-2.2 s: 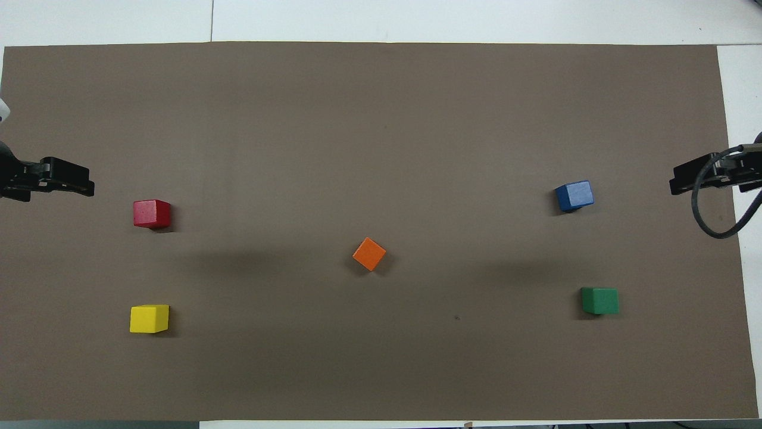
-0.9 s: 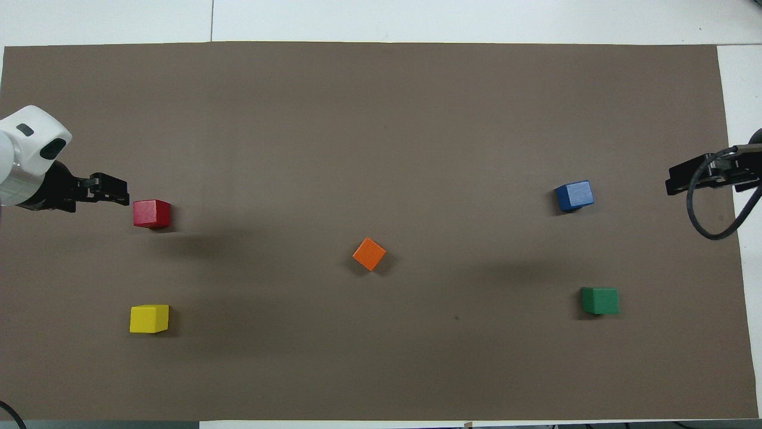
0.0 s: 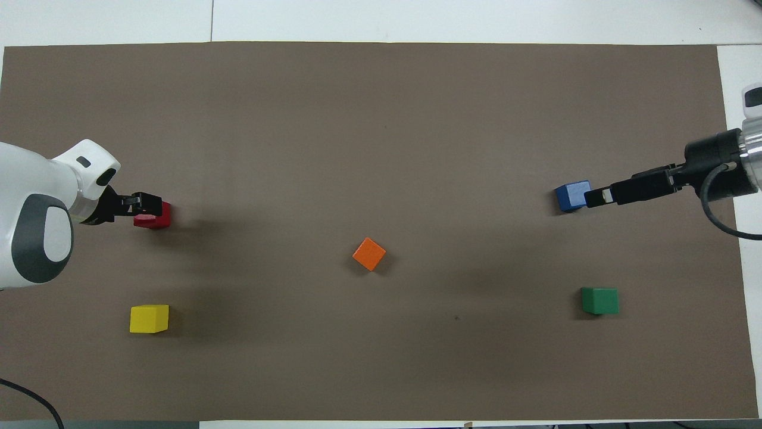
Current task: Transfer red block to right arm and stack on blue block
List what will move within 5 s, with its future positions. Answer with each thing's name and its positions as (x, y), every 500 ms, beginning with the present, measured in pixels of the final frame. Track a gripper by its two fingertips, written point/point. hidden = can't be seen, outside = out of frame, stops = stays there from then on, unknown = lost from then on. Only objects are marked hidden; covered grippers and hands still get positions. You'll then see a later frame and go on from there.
red block: (151, 213) (151, 213) (151, 213) (152, 215) (150, 219) (160, 221) (208, 213) (264, 184) (295, 175) (342, 190) (359, 202)
robot's left gripper: (156, 210)/(112, 216) (162, 210)/(119, 216) (169, 210)/(127, 216) (165, 212)/(140, 218) (162, 214)/(138, 223) (161, 204)/(141, 229) (225, 199)/(215, 233) (268, 167)/(271, 202) (291, 157)/(303, 187) (339, 173)/(352, 203) (362, 187)/(372, 221)
robot's right gripper: (611, 192)/(586, 200) (558, 212)/(560, 215) (530, 200)/(558, 187) (505, 180)/(550, 159) (459, 177)/(504, 151) (438, 179)/(474, 152) (407, 191)/(436, 169) (395, 198)/(422, 176) (382, 199)/(406, 179) (373, 199)/(395, 180) (375, 198)/(397, 179)

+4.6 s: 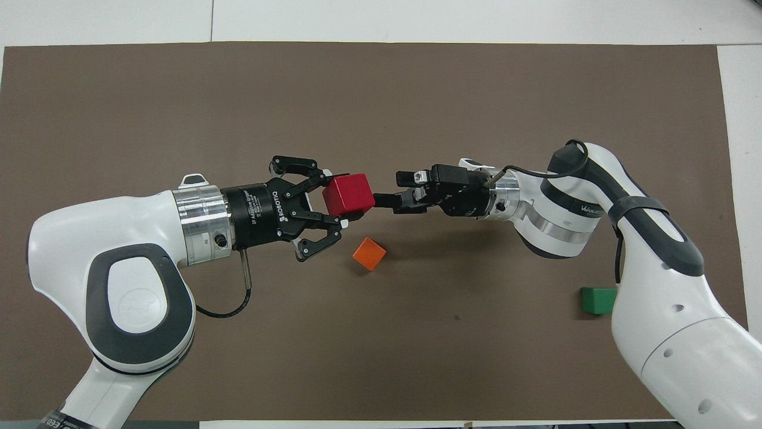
red block: (349, 195) (364, 205) (374, 206) (379, 206) (380, 206) (380, 206) (381, 200) (389, 187) (433, 173) (509, 178) (575, 189)
robot's left gripper: (346, 178)/(358, 210) (365, 190)/(374, 223) (369, 187)/(379, 219) (379, 188)/(389, 219) (378, 187)/(388, 218) (377, 187)/(388, 218) (373, 180)/(386, 215) (346, 161)/(367, 215) (294, 156)/(309, 212) (234, 208)/(227, 261) (170, 257)/(132, 281)
robot's right gripper: (374, 198)/(396, 179) (375, 198)/(397, 179) (372, 199)/(394, 180) (367, 203)/(388, 184) (366, 199)/(381, 184) (365, 196)/(377, 185) (365, 192)/(376, 181) (370, 178)/(381, 165) (418, 161)/(417, 148) (517, 166)/(505, 155) (583, 180)/(558, 175)

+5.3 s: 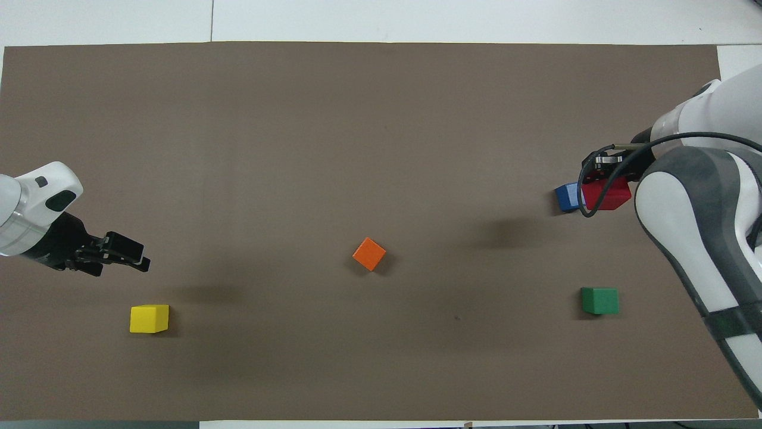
red block: (606, 193) (602, 172) (592, 171) (590, 187) (597, 191) (598, 189) (591, 189) stops
robot's left gripper: (145, 265)/(100, 271) (99, 248)/(50, 239) (74, 244)/(15, 238) (75, 212)/(16, 214) (82, 210)/(24, 211) (73, 208)/(13, 210) (71, 208)/(11, 209) (93, 201)/(33, 199) stops
robot's right gripper: (614, 179)/(586, 177) (612, 161)/(584, 160) (602, 154)/(575, 155) (598, 176)/(572, 177) (609, 178)/(583, 179) (608, 174)/(582, 175) (602, 174)/(577, 176) (595, 175)/(570, 178) (594, 176)/(569, 178) (596, 176)/(571, 178) (602, 176)/(570, 179)

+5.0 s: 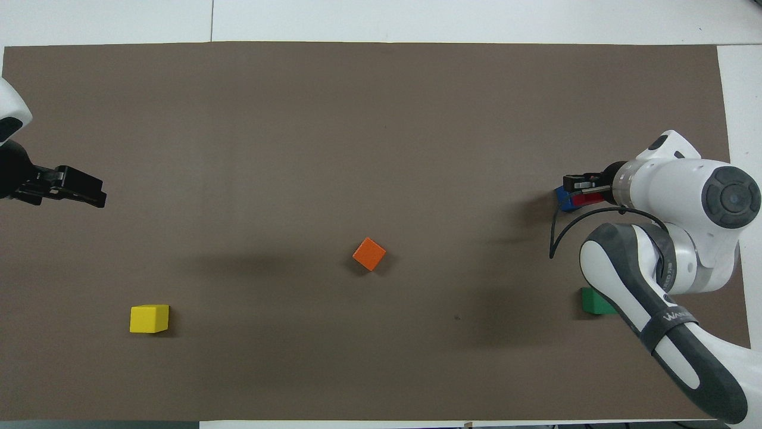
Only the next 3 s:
robot's right gripper: (602, 176)/(570, 179) (610, 179)/(567, 183) (631, 176)/(583, 179) (675, 180)/(619, 184) (719, 199)/(655, 202) (733, 196)/(669, 197) (731, 196)/(668, 198)

